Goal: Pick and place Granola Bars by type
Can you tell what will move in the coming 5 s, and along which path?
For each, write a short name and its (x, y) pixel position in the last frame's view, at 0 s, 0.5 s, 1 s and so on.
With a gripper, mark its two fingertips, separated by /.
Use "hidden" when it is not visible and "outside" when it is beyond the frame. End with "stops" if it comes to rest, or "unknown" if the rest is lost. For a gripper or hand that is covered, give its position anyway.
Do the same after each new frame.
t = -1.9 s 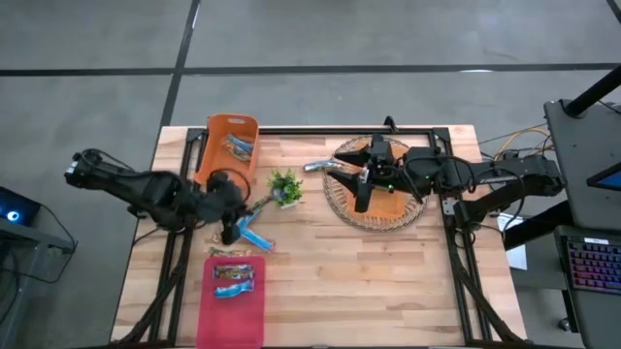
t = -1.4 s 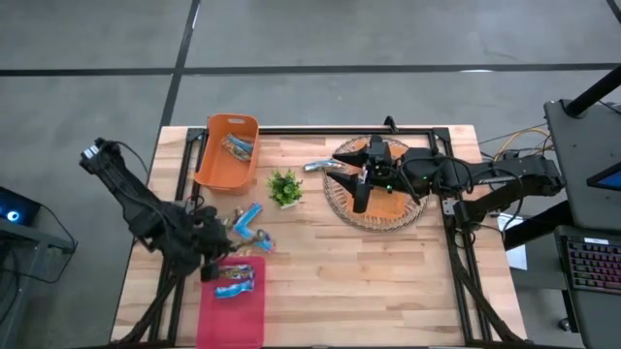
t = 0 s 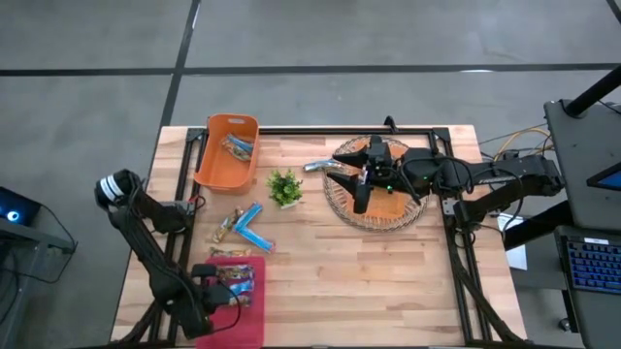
blue granola bar with pink end: (255, 238) (255, 238) (255, 238) (255, 238) (255, 238) (255, 238) (256, 238) (259, 233) (268, 223) (289, 200) (314, 190)
robot's left gripper: (214, 307)/(214, 308) (217, 301)/(217, 310) (224, 272)/(223, 287) (245, 223)/(243, 237) (250, 220)/(244, 233) (254, 228)/(249, 240) (254, 233)/(252, 238) (258, 233)/(258, 233) (266, 226)/(266, 226) (296, 209)/(296, 209) (317, 195)/(317, 195)
robot's right gripper: (328, 173)/(333, 158) (327, 190)/(329, 175) (329, 197)/(330, 181) (329, 200)/(330, 184) (330, 201)/(331, 185) (330, 201)/(331, 186) (330, 201)/(331, 186) (332, 200)/(333, 184) (338, 201)/(337, 186) (336, 184)/(337, 163) (336, 181)/(338, 161)

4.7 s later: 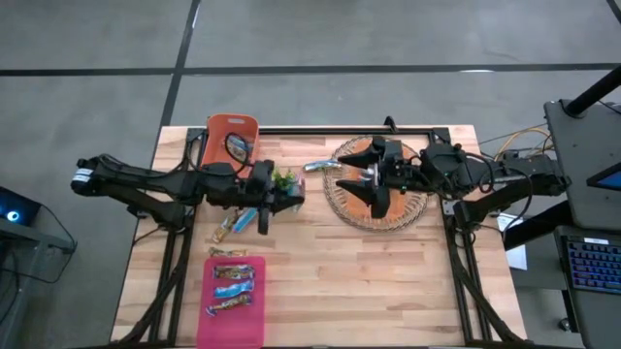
blue granola bar with pink end: (298, 191) (325, 190) (331, 180) (333, 178) (333, 178) (336, 179) (341, 181) (349, 183) (360, 186) (371, 189) (371, 189)
robot's left gripper: (304, 197)/(304, 197) (331, 196)/(331, 196) (337, 184)/(337, 184) (340, 177)/(340, 178) (340, 179)/(340, 179) (340, 181)/(340, 181) (333, 176)/(334, 183) (308, 176)/(310, 188) (290, 179)/(289, 191) (286, 182)/(284, 194) (282, 186)/(281, 198)
robot's right gripper: (337, 181)/(338, 160) (336, 181)/(338, 161) (344, 187)/(344, 167) (340, 188)/(340, 169) (334, 185)/(335, 170) (333, 179)/(333, 178) (339, 178)/(339, 177) (355, 180)/(355, 180) (364, 174)/(364, 174) (373, 194)/(373, 194) (373, 191)/(374, 190)

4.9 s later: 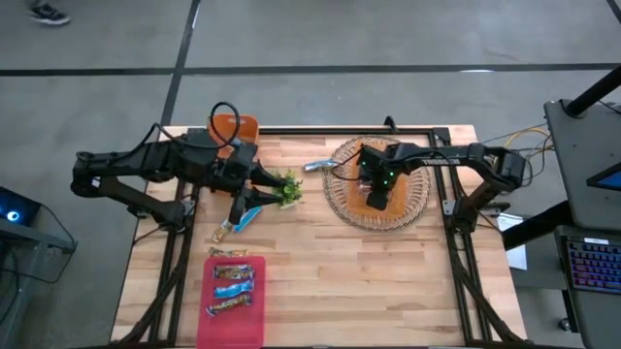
blue granola bar with red edge: (247, 217) (247, 217) (247, 217) (247, 217) (247, 217) (247, 217) (247, 217) (247, 217) hidden hidden (265, 219)
robot's left gripper: (284, 184)/(283, 197) (278, 185)/(279, 196) (264, 184)/(266, 195) (254, 183)/(258, 192) (255, 193)/(259, 200) (245, 199)/(250, 205) (241, 211)/(247, 217) (244, 213)/(250, 220) (244, 216)/(250, 223) (251, 220)/(251, 220) (265, 217)/(265, 217)
robot's right gripper: (374, 192)/(374, 192) (368, 188)/(371, 181) (355, 181)/(358, 172) (339, 171)/(341, 160) (342, 179)/(340, 166) (342, 186)/(341, 174) stops

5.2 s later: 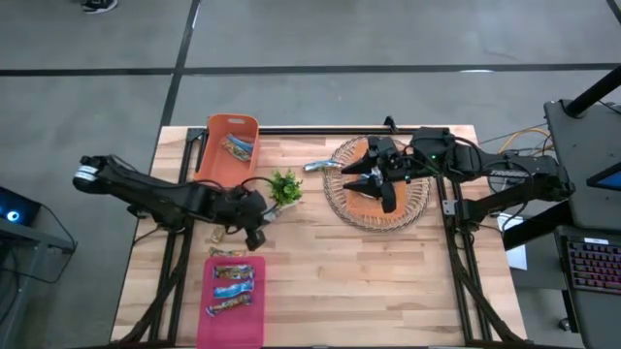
blue granola bar with red edge: (265, 219) (283, 227) (291, 208) (297, 189) (311, 186) (324, 182) (329, 181) (338, 179) (364, 177) (367, 181) (371, 185)
robot's left gripper: (268, 220)/(268, 220) (286, 227)/(286, 227) (295, 209)/(295, 209) (304, 183)/(304, 183) (319, 181)/(319, 181) (332, 182)/(332, 182) (331, 181)/(331, 181) (327, 177)/(327, 187) (310, 171)/(309, 186) (307, 176)/(306, 190) (304, 180)/(303, 194)
robot's right gripper: (343, 186)/(341, 173) (343, 181)/(340, 168) (341, 183)/(336, 166) (333, 182)/(327, 161) (331, 181)/(326, 161) (330, 180)/(326, 163) (328, 173)/(328, 171) (334, 174)/(334, 173) (360, 174)/(360, 173) (368, 175)/(369, 174) (368, 191)/(368, 190)

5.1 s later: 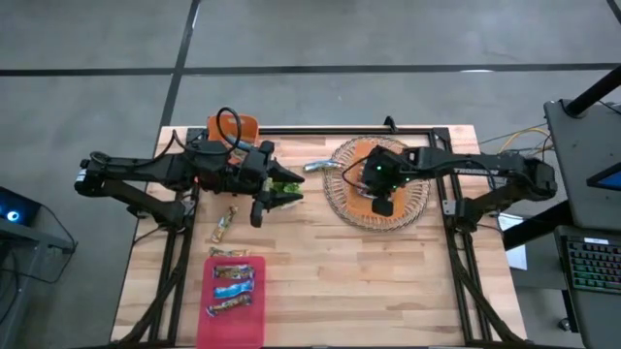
blue granola bar with red edge: (372, 186) (370, 196) (369, 205) stops
robot's left gripper: (304, 180)/(303, 194) (302, 184)/(301, 197) (300, 184)/(298, 198) (297, 181)/(296, 194) (296, 175)/(295, 187) (295, 177)/(293, 190) (311, 172)/(312, 183) (320, 154)/(322, 164) (332, 142)/(335, 152) (325, 147)/(328, 156) (324, 131)/(327, 142)
robot's right gripper: (367, 193)/(367, 192) (360, 202)/(360, 201) (360, 206)/(360, 201) (352, 206)/(351, 194) (372, 197)/(368, 186) (388, 201)/(384, 190) (389, 198)/(388, 188) (387, 205)/(386, 196) stops

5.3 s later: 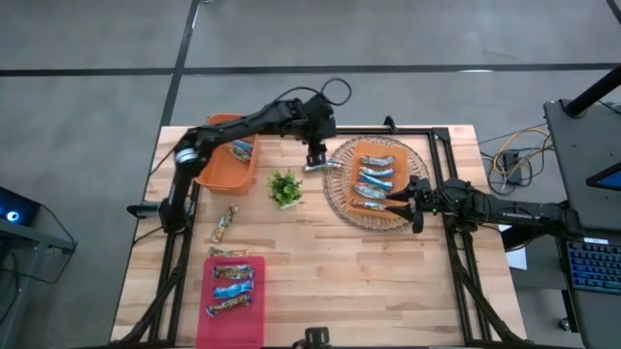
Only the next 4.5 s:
silver and blue granola bar: (322, 166) (322, 166) (322, 166) (322, 165) (321, 161) (320, 155) (299, 156) (266, 157) (242, 150) (229, 156)
robot's left gripper: (323, 138)/(324, 148) (323, 149)/(324, 158) (313, 159)/(314, 168) (314, 161)/(315, 169) (313, 162)/(313, 163) (313, 152)/(313, 152) (293, 152)/(293, 153) (260, 153)/(260, 153) (233, 146)/(233, 146) (221, 155)/(221, 155)

